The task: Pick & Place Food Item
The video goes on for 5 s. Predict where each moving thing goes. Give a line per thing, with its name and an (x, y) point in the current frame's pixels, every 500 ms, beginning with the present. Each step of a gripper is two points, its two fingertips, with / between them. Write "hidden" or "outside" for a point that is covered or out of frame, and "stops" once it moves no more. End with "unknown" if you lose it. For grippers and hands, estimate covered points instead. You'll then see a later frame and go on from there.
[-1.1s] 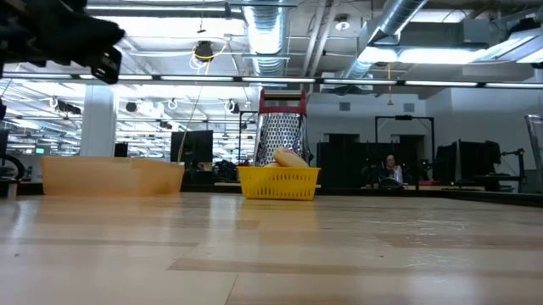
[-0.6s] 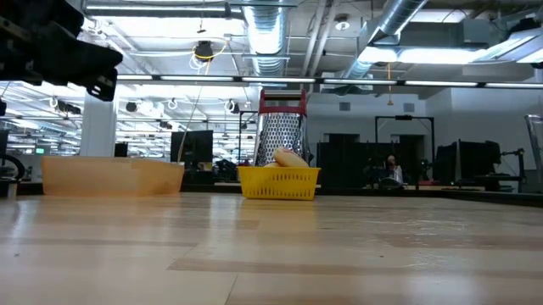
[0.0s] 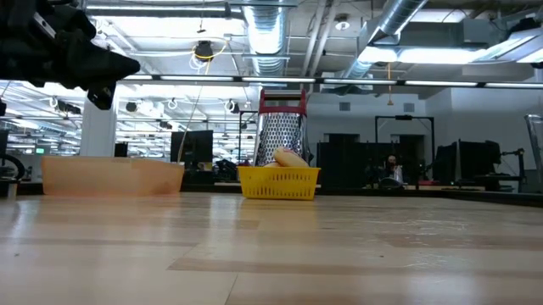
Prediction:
robot's right gripper: outside (204, 25)/(212, 38) outside/(297, 7) (385, 32)/(374, 41) (403, 54)/(393, 63) (417, 65)/(407, 73) (430, 65)/(420, 77) (429, 70)/(419, 80) stops

